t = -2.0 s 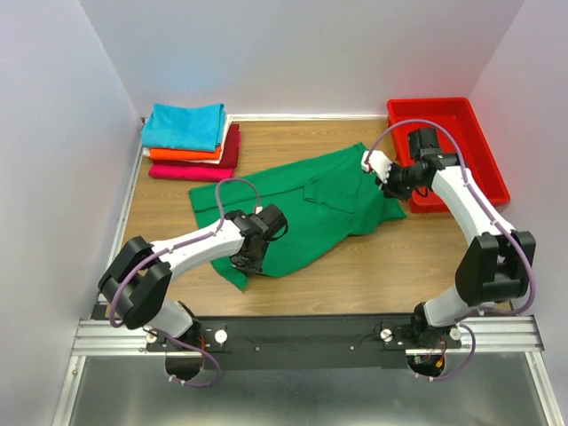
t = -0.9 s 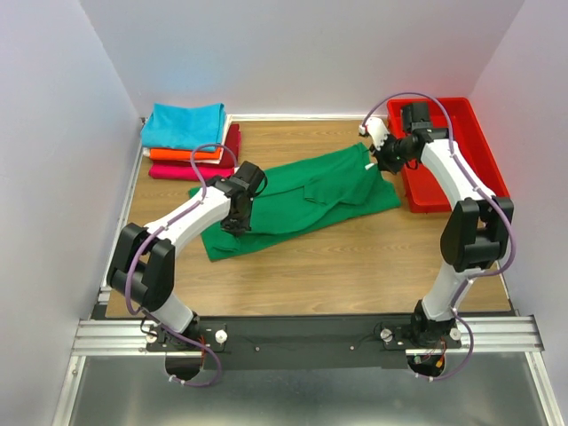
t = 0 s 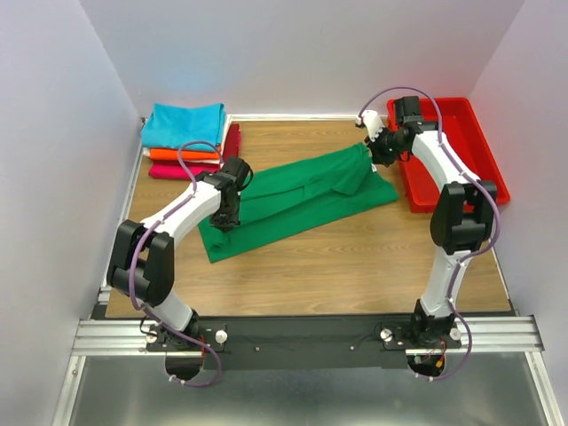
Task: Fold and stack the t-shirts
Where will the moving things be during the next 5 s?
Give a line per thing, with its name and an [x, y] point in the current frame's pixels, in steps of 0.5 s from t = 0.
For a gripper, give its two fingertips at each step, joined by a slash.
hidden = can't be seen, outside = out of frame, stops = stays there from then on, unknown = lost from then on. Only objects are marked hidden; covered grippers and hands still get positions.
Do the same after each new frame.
green t-shirt: [293, 201] [293, 201] [293, 201] [293, 201] [293, 201] [293, 201] [293, 201] [293, 201] [293, 201] [294, 207] [296, 223]
robot's left gripper: [225, 230]/[225, 230] [223, 230]/[223, 230] [212, 225]/[224, 227] [194, 176]/[219, 175] [196, 180]/[225, 182] [194, 181]/[223, 182] [195, 181]/[224, 182] [194, 181]/[223, 182] [185, 177]/[217, 177] [129, 188]/[163, 174] [122, 194]/[156, 177]
robot's right gripper: [374, 162]/[374, 162] [372, 162]/[372, 162] [360, 157]/[364, 153] [350, 157]/[359, 151] [344, 174]/[353, 170] [339, 182]/[345, 180] [318, 174]/[324, 172] [308, 164]/[314, 162] [280, 199]/[283, 183] [246, 261]/[240, 241] [238, 247]/[238, 246]

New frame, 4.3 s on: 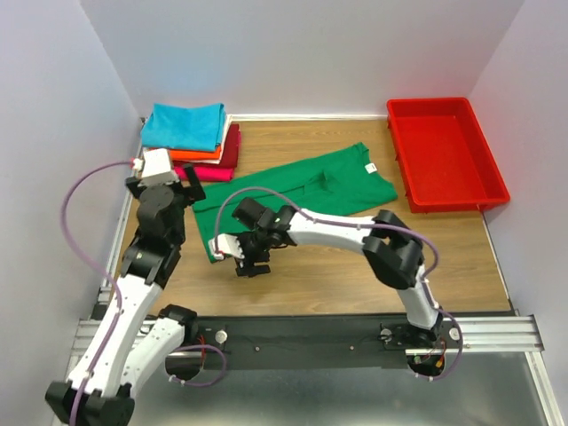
green t-shirt: [293, 201] [295, 216] [298, 232] [299, 241] [299, 241] [299, 241] [299, 241] [299, 241] [299, 241] [291, 230] [280, 210]
robot's left gripper: [156, 180]/[190, 172] [119, 195]/[152, 178] [130, 187]/[165, 174] [226, 166]/[252, 171] [270, 166]/[285, 169] [268, 171]/[284, 174] [272, 166]/[287, 170] [299, 168]/[312, 173] [308, 175]/[309, 175] [287, 164]/[287, 164] [267, 131]/[276, 130]
robot's right gripper: [250, 274]/[243, 253] [238, 248]/[236, 238] [259, 274]/[259, 274] [323, 269]/[318, 255] [351, 202]/[351, 202] [325, 195]/[325, 195] [321, 197]/[321, 196] [359, 190]/[373, 176] [364, 205]/[375, 192] [363, 206]/[374, 193] [359, 214]/[369, 205]

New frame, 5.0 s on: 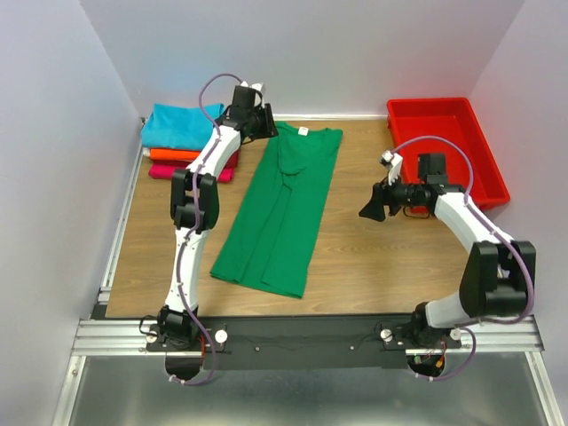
green t-shirt: [280, 210] [280, 210] [282, 210] [296, 207] [311, 203] [314, 203] [314, 203] [315, 209] [317, 220] [314, 227] [310, 222]
robot's left gripper: [267, 134]/[276, 133] [212, 103]/[237, 107] [184, 173]/[212, 175] [181, 170]/[208, 172] [196, 170]/[225, 177] [233, 182]/[256, 199] [253, 223]/[262, 224] [263, 237]/[267, 238] [278, 270]/[278, 270] [267, 213]/[281, 213] [276, 164]/[282, 163]
robot's right gripper: [360, 213]/[370, 203] [335, 202]/[346, 200] [324, 185]/[334, 188] [327, 184]/[327, 184] [356, 179]/[356, 180] [355, 195]/[365, 189] [351, 210]/[357, 197] [360, 221]/[366, 205] [361, 220]/[367, 203] stops

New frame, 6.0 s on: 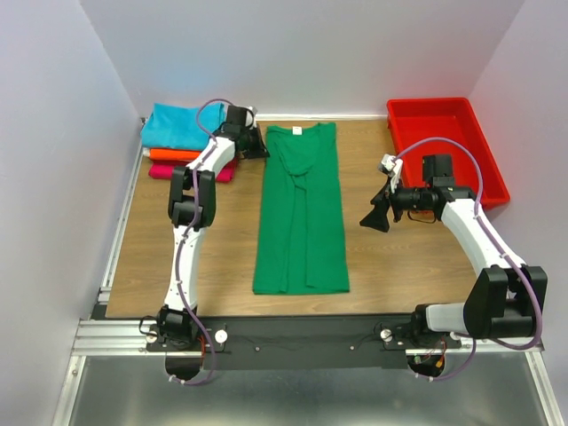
green t-shirt: [301, 210] [297, 204] [297, 204] [297, 204] [297, 204] [299, 203] [300, 201] [303, 199] stops
robot's left gripper: [268, 155]/[268, 155] [258, 151]/[264, 149] [233, 124]/[258, 142] [265, 204]/[274, 235] [275, 252]/[271, 280] [282, 271]/[275, 295] [282, 272]/[278, 291] [287, 270]/[283, 288] [286, 276]/[284, 285] [293, 271]/[289, 288] [296, 275]/[291, 293]
robot's right gripper: [361, 222]/[370, 203] [360, 226]/[369, 207] [344, 257]/[343, 229] [329, 296]/[321, 272] [325, 282]/[322, 268] [327, 273]/[326, 270] [333, 268]/[333, 268] [340, 268]/[340, 268] stops

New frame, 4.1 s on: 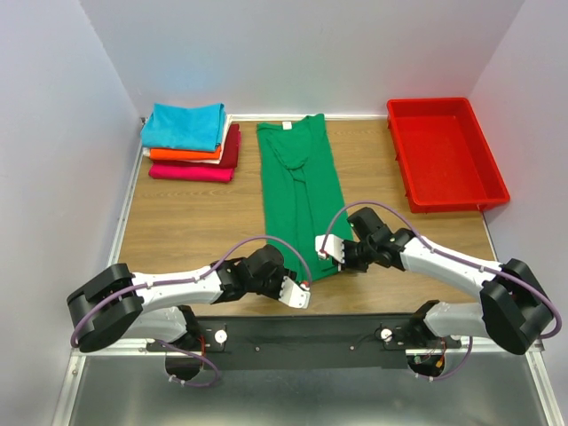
robot's left gripper: [286, 276]/[283, 286] [293, 273]/[289, 290] [296, 275]/[292, 292] [293, 279]/[292, 284] [292, 276]/[292, 276] [292, 274]/[292, 274] [293, 271]/[291, 282] [294, 273]/[291, 287] [294, 279]/[294, 279] [292, 272]/[292, 272] [288, 258]/[288, 258]
robot's right gripper: [341, 265]/[341, 265] [341, 265]/[341, 265] [342, 264]/[342, 264] [342, 261]/[342, 261] [343, 261]/[343, 261] [343, 260]/[343, 260] [343, 261]/[343, 261] [343, 263]/[343, 263] [343, 263]/[343, 263] [343, 260]/[343, 260] [338, 239]/[338, 239]

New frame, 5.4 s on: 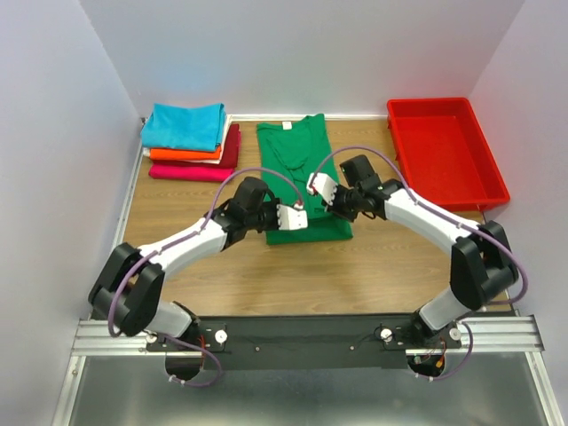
green t-shirt: [304, 181] [303, 175] [303, 170] [303, 168] [302, 167] [300, 165] [300, 165] [299, 164] [297, 163] [319, 208] [329, 214]
robot's left gripper: [281, 215]/[281, 215] [286, 185]/[286, 185] [281, 173]/[281, 173] [279, 168]/[279, 168] [247, 109]/[266, 133] [284, 192]/[287, 219] [287, 202]/[287, 222] [282, 200]/[282, 220] [286, 210]/[286, 210] [302, 258]/[302, 258] [303, 226]/[303, 226]
robot's right gripper: [335, 212]/[335, 212] [334, 185]/[334, 185] [330, 172]/[330, 172] [327, 165]/[328, 162] [339, 142]/[355, 130] [341, 200]/[341, 177] [344, 220]/[341, 199] [339, 207]/[338, 190] [339, 201]/[339, 200] [364, 247]/[364, 247] [367, 220]/[367, 220]

